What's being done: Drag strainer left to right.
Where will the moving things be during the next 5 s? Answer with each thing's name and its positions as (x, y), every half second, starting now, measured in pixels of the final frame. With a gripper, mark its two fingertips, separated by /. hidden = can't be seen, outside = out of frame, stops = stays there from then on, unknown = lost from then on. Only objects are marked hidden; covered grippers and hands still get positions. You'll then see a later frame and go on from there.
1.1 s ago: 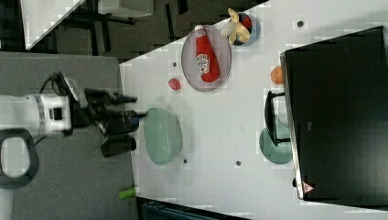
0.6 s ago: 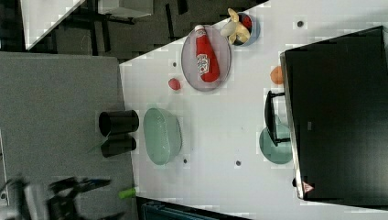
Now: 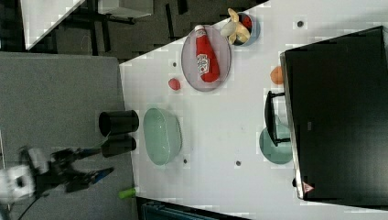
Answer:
green oval strainer: (162, 136) (162, 136) (163, 135) (166, 135) (169, 134) (172, 135) (177, 136) (188, 132) (199, 129) (209, 128) (224, 125)
black robot gripper: (102, 150)/(114, 169) (124, 144)/(135, 165) (144, 137)/(150, 158) (156, 132)/(162, 153) (168, 126)/(174, 149) (175, 125)/(180, 149) (181, 125)/(186, 149) (195, 120)/(199, 146) (207, 117)/(210, 144) (217, 116)/(221, 144) (236, 113)/(238, 143)

